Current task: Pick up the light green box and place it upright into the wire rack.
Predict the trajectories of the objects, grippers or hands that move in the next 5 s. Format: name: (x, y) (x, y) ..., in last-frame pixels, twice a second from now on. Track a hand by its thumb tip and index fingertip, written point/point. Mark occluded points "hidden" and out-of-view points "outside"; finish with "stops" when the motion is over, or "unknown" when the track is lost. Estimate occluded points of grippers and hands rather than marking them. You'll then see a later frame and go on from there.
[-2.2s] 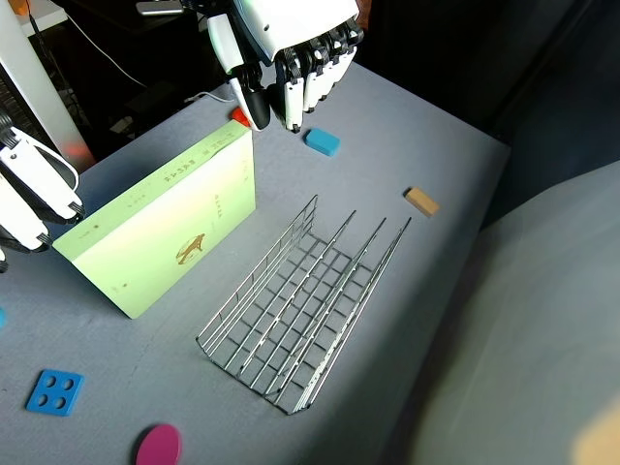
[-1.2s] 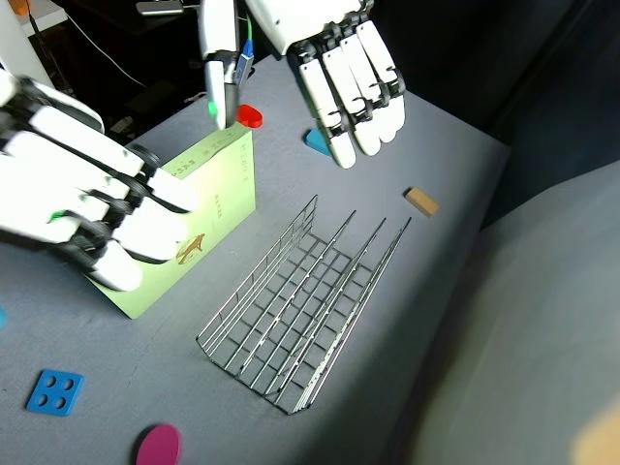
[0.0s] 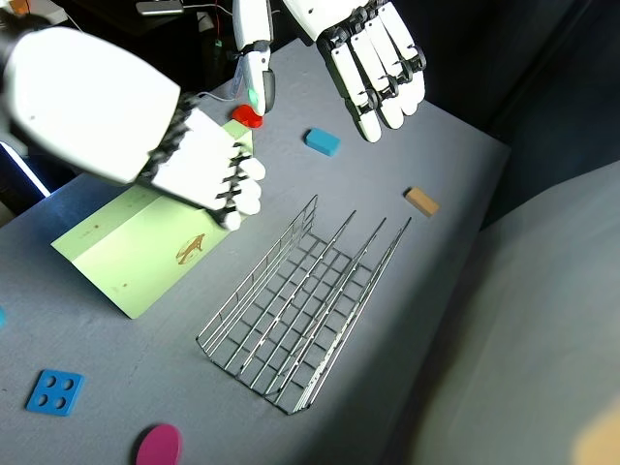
light green box: (167, 216) (167, 216) (167, 216) (167, 216) (164, 216) (157, 215) (150, 214) (151, 217) (192, 226) (231, 229) (253, 222)
left robot hand: (153, 145)/(262, 171) (172, 161)/(274, 175) (171, 168)/(267, 185) (169, 175)/(259, 194) (165, 178)/(248, 198) (158, 176)/(232, 193) (149, 170)/(220, 186) (144, 153)/(236, 166) (194, 152)/(292, 164) (234, 163)/(327, 170) (253, 167)/(338, 168)
right robot hand: (261, 113)/(373, 140) (269, 108)/(380, 134) (282, 104)/(390, 126) (295, 99)/(400, 118) (302, 96)/(405, 113) (299, 96)/(403, 114) (297, 96)/(401, 114) (302, 95)/(401, 109) (307, 91)/(405, 104) stops

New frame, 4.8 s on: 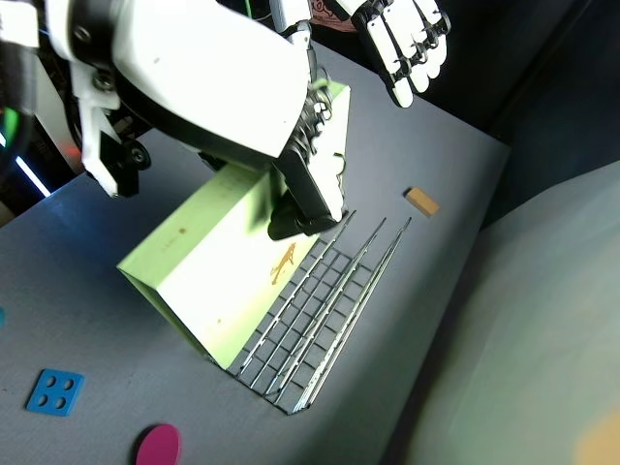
light green box: (245, 226) (264, 217) (273, 237) (278, 253) (280, 264) stops
left robot hand: (246, 167)/(336, 169) (263, 169)/(342, 168) (271, 196)/(341, 194) (278, 217)/(342, 211) (280, 231)/(340, 224) (280, 231)/(341, 224) (266, 224)/(350, 223) (251, 206)/(355, 216) (217, 195)/(335, 207) (146, 191)/(273, 201) (65, 194)/(171, 206)
right robot hand: (308, 92)/(406, 106) (308, 92)/(403, 105) (312, 89)/(409, 100) (314, 88)/(409, 99) (314, 88)/(408, 99) (301, 92)/(400, 108) (288, 97)/(390, 116) (273, 102)/(383, 126) (260, 111)/(369, 138) (251, 116)/(347, 142) (259, 110)/(322, 122)

